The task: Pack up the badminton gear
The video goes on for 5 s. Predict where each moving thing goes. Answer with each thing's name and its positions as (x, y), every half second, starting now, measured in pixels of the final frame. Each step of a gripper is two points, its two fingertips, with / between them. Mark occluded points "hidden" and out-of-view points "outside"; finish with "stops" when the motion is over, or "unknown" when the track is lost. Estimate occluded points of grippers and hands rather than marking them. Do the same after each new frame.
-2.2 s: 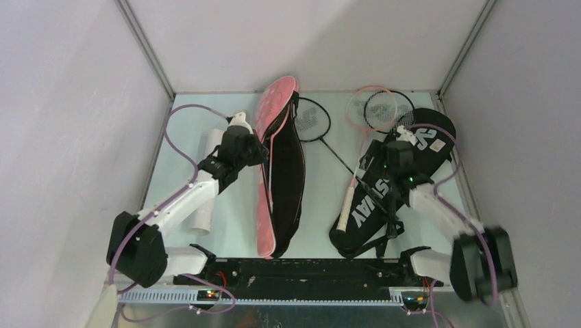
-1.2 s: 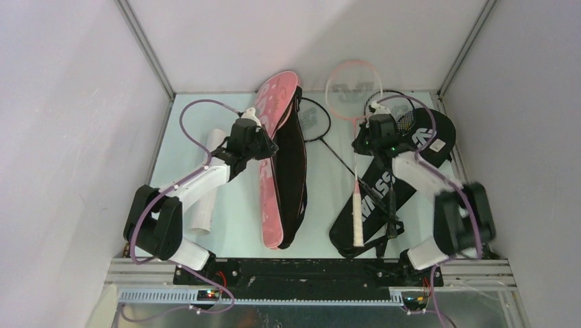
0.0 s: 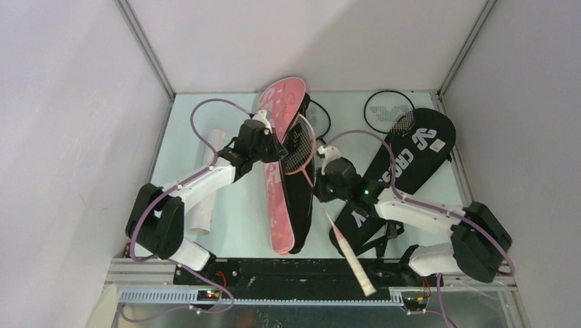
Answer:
pink racket bag: (287, 161) (299, 173) (293, 173) (293, 173) (285, 171) (274, 171) (279, 177) (283, 176) (297, 168) (297, 159) (303, 153)
pink badminton racket: (313, 186) (305, 170) (294, 170) (294, 170) hidden hidden hidden hidden (295, 167) (293, 161) (303, 153)
black racket bag: (397, 178) (397, 178) (397, 178) (397, 178) (397, 178) (397, 178) (397, 178) (401, 172) (412, 153) stops
black badminton racket: (333, 151) (333, 151) (333, 151) (333, 151) (333, 151) (333, 151) (333, 151) (334, 150) (337, 146) (339, 144) (341, 142)
black badminton racket: (390, 147) (390, 147) (390, 147) (390, 147) (390, 147) (390, 147) (390, 147) (393, 145) (400, 141) stops
robot's left gripper: (287, 152)/(287, 152) (299, 161)/(299, 161) (295, 165)/(295, 165) (296, 164)/(296, 164) (294, 166)/(294, 166) (280, 168)/(280, 168) (278, 170)/(278, 170) (271, 173)/(271, 173) (289, 176)/(289, 176) (310, 159)/(310, 159) (330, 172)/(347, 181)
robot's right gripper: (314, 190)/(314, 190) (299, 160)/(300, 160) (300, 179)/(322, 172) (308, 232)/(324, 223) (300, 224)/(300, 224) (279, 208)/(290, 203) (305, 188)/(325, 181) (301, 188)/(301, 188) (311, 139)/(311, 139) (309, 114)/(309, 114) (331, 131)/(331, 131)

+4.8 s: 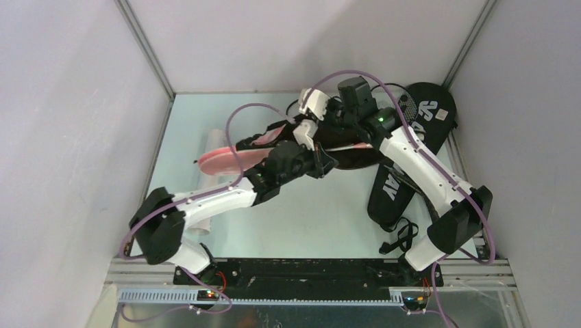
pink racket bag: (290, 153) (323, 157) (325, 177) (325, 173) stops
pink badminton racket: (290, 154) (325, 157) (327, 176) (327, 171) (329, 172) (334, 171) stops
robot's left gripper: (337, 162)/(338, 162) (331, 170)/(343, 199) (291, 143)/(288, 177) (266, 193)/(264, 222) (255, 176)/(260, 203) (260, 187)/(260, 188) (260, 185)/(261, 186) (262, 187)/(262, 188) stops
robot's right gripper: (323, 118)/(323, 118) (340, 136)/(340, 136) (343, 143)/(343, 143) (342, 144)/(342, 144) (343, 150)/(343, 150) (348, 146)/(349, 144) (319, 153)/(335, 127) (297, 198)/(310, 184) (280, 195)/(287, 191) (283, 192)/(290, 189) (282, 190)/(287, 189)

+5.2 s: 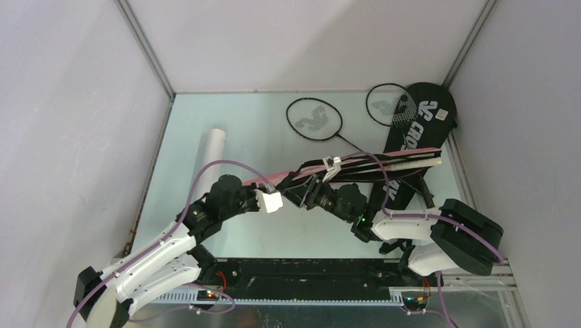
pink racket bag: (330, 173) (331, 176) (330, 177) (324, 176) (318, 174) (320, 169) (320, 169) (317, 172) (316, 177) (317, 184) (313, 192)
pink badminton racket: (336, 175) (337, 177) (336, 178) (333, 178) hidden (322, 170) (322, 170) (319, 174) hidden hidden hidden
robot's left gripper: (264, 189)/(264, 190) (264, 190)/(264, 191) (264, 191)/(264, 192) (259, 189)/(260, 190) (266, 186)/(266, 187) (253, 181)/(254, 182) (252, 181)/(252, 182) (253, 186)/(253, 187) (254, 188)/(254, 189) (255, 187)/(256, 215) (308, 193)/(302, 222)
robot's right gripper: (282, 190)/(286, 189) (284, 190)/(284, 190) (331, 180)/(331, 180) (410, 174)/(410, 174) (428, 163)/(428, 163) (497, 158)/(497, 158) (440, 135)/(459, 133) (407, 148)/(428, 160) (406, 155)/(418, 170) (412, 155)/(416, 163) (412, 162)/(416, 169)

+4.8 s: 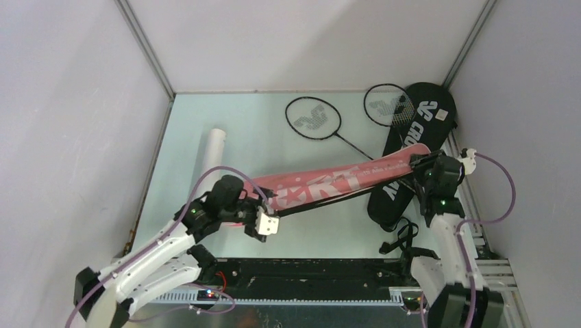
pink racket bag: (317, 188) (308, 197) (306, 195) (296, 189) (290, 190) (287, 193) (284, 196) (284, 196) (282, 198) (281, 198) (268, 199)
white shuttlecock tube: (209, 181) (204, 181) (202, 181) (193, 180) (172, 180) (156, 179) stops
robot's left gripper: (276, 196)/(272, 224) (335, 200)/(329, 228) (353, 198)/(353, 199) (340, 185)/(340, 185) (336, 182)/(336, 182) (337, 187)/(337, 187) (336, 187)/(336, 187) (337, 188)/(337, 188) (336, 191)/(336, 191) (334, 190)/(334, 190) (307, 188)/(307, 188)
robot's right gripper: (413, 156)/(418, 164) (408, 166)/(413, 173) (404, 170)/(408, 177) (396, 174)/(414, 189) (388, 187)/(402, 195) (373, 184)/(388, 188) (370, 178)/(383, 178) (368, 176)/(378, 176) (374, 175)/(379, 175) (381, 178)/(381, 178) (427, 183)/(427, 183)

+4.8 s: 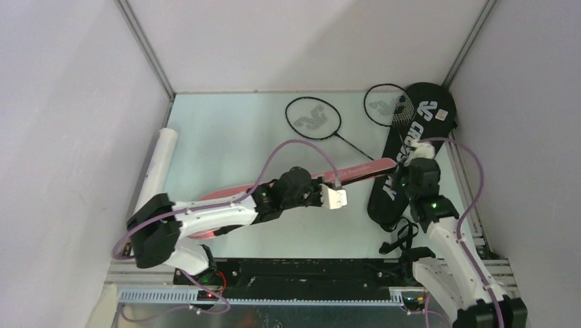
pink racket bag: (277, 198) (252, 200) (234, 194) (233, 197) (232, 199) (231, 199) (232, 198) (233, 192) stops
white shuttlecock tube: (153, 179) (153, 179) (153, 179) (151, 179) (150, 179) (151, 179) (151, 179) (151, 179) (149, 180) (142, 180) (140, 180)
robot's left gripper: (329, 185)/(329, 185) (298, 188)/(298, 188) (297, 182)/(297, 182) (286, 196)/(286, 196) (286, 200)/(286, 200) (287, 200)/(287, 200) (289, 197)/(289, 197) (290, 188)/(290, 188) (287, 184)/(287, 184) (280, 190)/(280, 190) (279, 192)/(279, 192)
robot's right gripper: (395, 176)/(395, 176) (391, 173)/(398, 172) (330, 200)/(343, 181) (335, 187)/(348, 169) (328, 197)/(339, 178) (329, 195)/(338, 181) (336, 192)/(336, 192) (342, 190)/(342, 190) (336, 185)/(336, 185) (330, 189)/(335, 183) (332, 190)/(337, 184)

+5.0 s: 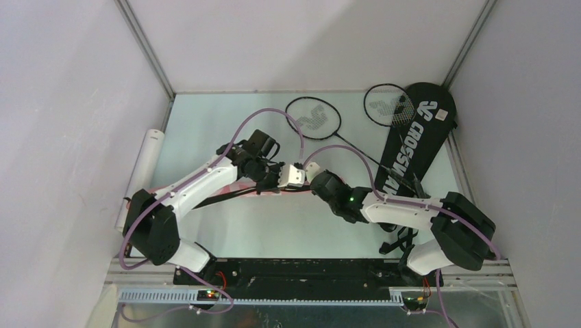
pink racket bag: (231, 190) (230, 197) (229, 202) (230, 203) (234, 198) stops
robot's right gripper: (332, 189)/(337, 184) (329, 187)/(337, 180) (329, 185)/(331, 183) (335, 188)/(335, 188) (329, 192)/(352, 182) (325, 196)/(341, 197) (317, 190)/(327, 193) (318, 188)/(322, 190) (323, 191)/(323, 191) (344, 184)/(344, 184) (337, 202)/(347, 198)

